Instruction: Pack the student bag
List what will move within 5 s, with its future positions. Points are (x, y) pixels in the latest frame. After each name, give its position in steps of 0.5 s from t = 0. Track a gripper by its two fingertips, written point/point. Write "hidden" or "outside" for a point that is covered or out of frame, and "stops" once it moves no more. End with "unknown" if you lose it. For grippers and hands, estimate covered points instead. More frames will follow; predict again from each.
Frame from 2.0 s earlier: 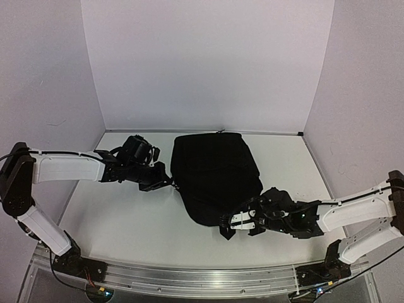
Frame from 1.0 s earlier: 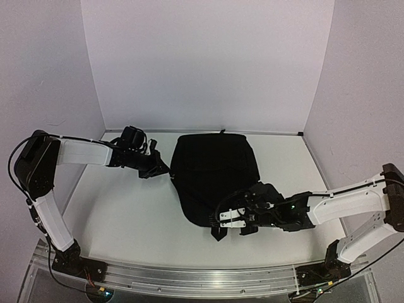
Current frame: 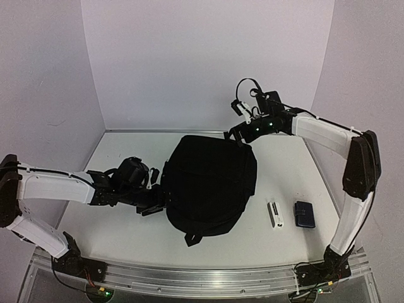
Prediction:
black backpack: (209, 185) (209, 185) (198, 181) (193, 189) (191, 194) (193, 196) (197, 197) stops
left gripper: (172, 195)/(162, 210) (178, 202)/(170, 214) (161, 172)/(155, 182) (155, 161)/(145, 173) (152, 173)/(141, 185) (153, 186)/(145, 198) (156, 180)/(148, 192) (157, 178)/(149, 190) (156, 180)/(149, 191) (156, 181)/(149, 191) (155, 185)/(150, 194)
right gripper: (227, 137)/(241, 146) (232, 146)/(242, 152) (242, 170)/(246, 175) (230, 160)/(245, 163) (227, 166)/(242, 170) (217, 178)/(228, 184) (189, 182)/(203, 187) (173, 185)/(186, 190) (166, 186)/(175, 191) (167, 194)/(174, 198) (170, 196)/(173, 198)

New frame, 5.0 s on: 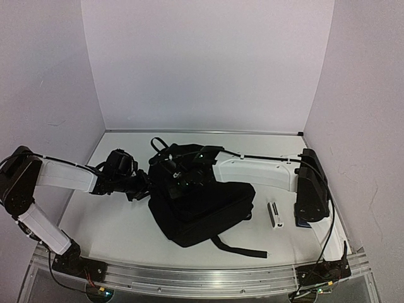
black backpack: (198, 197) (198, 196) (198, 196) (211, 190) (216, 187) (216, 187) (215, 188) (211, 191) (207, 189) (203, 190) (198, 191)
left gripper: (155, 186)/(150, 194) (155, 184)/(150, 193) (152, 188)/(151, 191) (152, 193)/(150, 195) (165, 162)/(150, 172) (171, 165)/(164, 171) (174, 169)/(173, 172) (163, 184)/(162, 186) (158, 188)/(156, 191) (159, 184)/(154, 189) (161, 178)/(152, 185)
right gripper: (169, 196)/(172, 198) (174, 195)/(177, 197) (180, 191)/(182, 193) (204, 174)/(207, 176) (203, 169)/(206, 170) (201, 170)/(204, 171) (202, 172)/(205, 174) (220, 161)/(223, 163) (224, 155)/(227, 157) (222, 152)/(228, 155) (220, 148)/(230, 152)

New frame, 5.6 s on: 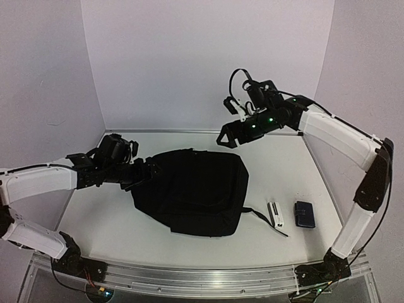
left gripper: (163, 170)/(149, 181) (188, 168)/(175, 176) (186, 179)/(177, 183) (176, 177)/(174, 180) (176, 177)/(174, 180) (177, 178)/(175, 180) (177, 179)/(175, 181) (177, 179)/(175, 182) (177, 179)/(175, 182) (180, 164)/(171, 172) (184, 158)/(171, 168)
right gripper: (217, 143)/(233, 148) (214, 160)/(228, 164) (208, 164)/(220, 168) (196, 171)/(208, 172) (193, 175)/(202, 176) (192, 176)/(199, 177) (191, 169)/(201, 172) (184, 185)/(193, 187) (185, 185)/(188, 187) (196, 173)/(199, 175) (200, 170)/(205, 173)

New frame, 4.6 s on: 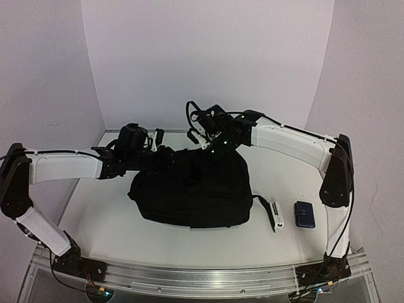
white stapler: (275, 215) (275, 215) (275, 215) (275, 215) (275, 215) (275, 215) (279, 212) (282, 206) (276, 170) (256, 155) (237, 140)
left gripper: (181, 160)/(170, 170) (185, 159)/(173, 169) (193, 167)/(184, 176) (183, 165)/(171, 175) (170, 162)/(155, 172) (169, 163)/(153, 173) (166, 164)/(150, 174) (165, 163)/(149, 174) (165, 154)/(148, 165) (186, 153)/(173, 165) (201, 151)/(190, 165)
right gripper: (198, 170)/(201, 172) (200, 170)/(206, 173) (203, 170)/(213, 175) (235, 182)/(248, 184) (271, 194)/(287, 194) (271, 211)/(286, 207) (274, 214)/(285, 209) (276, 209)/(285, 204) (271, 173)/(281, 170) (252, 160)/(261, 157) (231, 143)/(239, 142)

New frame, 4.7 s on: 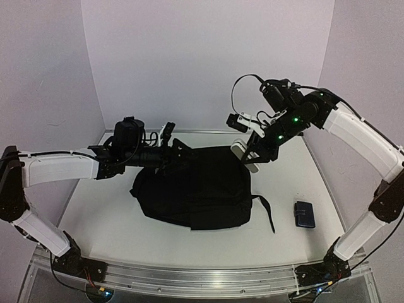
white stapler: (245, 156) (231, 129) (226, 133) (218, 137) (210, 141) (188, 143) (163, 145) (161, 146) (163, 148) (182, 161) (199, 171)
left gripper: (198, 155)/(187, 167) (204, 149)/(191, 163) (225, 146)/(213, 158) (219, 147)/(209, 157) (212, 148)/(205, 157) (192, 148)/(186, 157) (168, 149)/(161, 159) (165, 151)/(159, 160) (168, 152)/(161, 162) (185, 165)/(179, 172) (200, 174)/(195, 180)
right gripper: (242, 162)/(250, 158) (223, 130)/(231, 132) (219, 131)/(228, 134) (216, 128)/(231, 133) (214, 126)/(234, 132) (206, 145)/(223, 151) (195, 173)/(204, 177) (195, 172)/(199, 176) (197, 175)/(199, 177) (200, 171)/(203, 173) (204, 167)/(207, 169)

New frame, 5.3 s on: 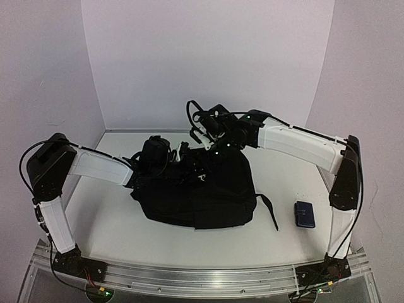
dark blue wallet: (304, 215) (304, 215) (304, 215) (304, 215) (304, 215) (304, 214) (303, 214) (302, 213) (297, 205) (280, 177) (251, 130)
left gripper: (206, 173)/(200, 180) (210, 167)/(203, 177) (202, 159)/(192, 171) (190, 151)/(175, 165) (181, 151)/(165, 164) (175, 150)/(159, 164) (171, 150)/(153, 164) (171, 150)/(153, 164) (172, 151)/(155, 165) (185, 152)/(168, 166) (210, 149)/(195, 165)
right gripper: (207, 168)/(210, 170) (209, 166)/(212, 168) (209, 165)/(215, 169) (227, 164)/(239, 168) (279, 176)/(294, 176) (301, 207)/(315, 202) (293, 217)/(310, 209) (288, 216)/(303, 207) (287, 209)/(300, 199) (271, 174)/(283, 170) (244, 119)/(254, 125)

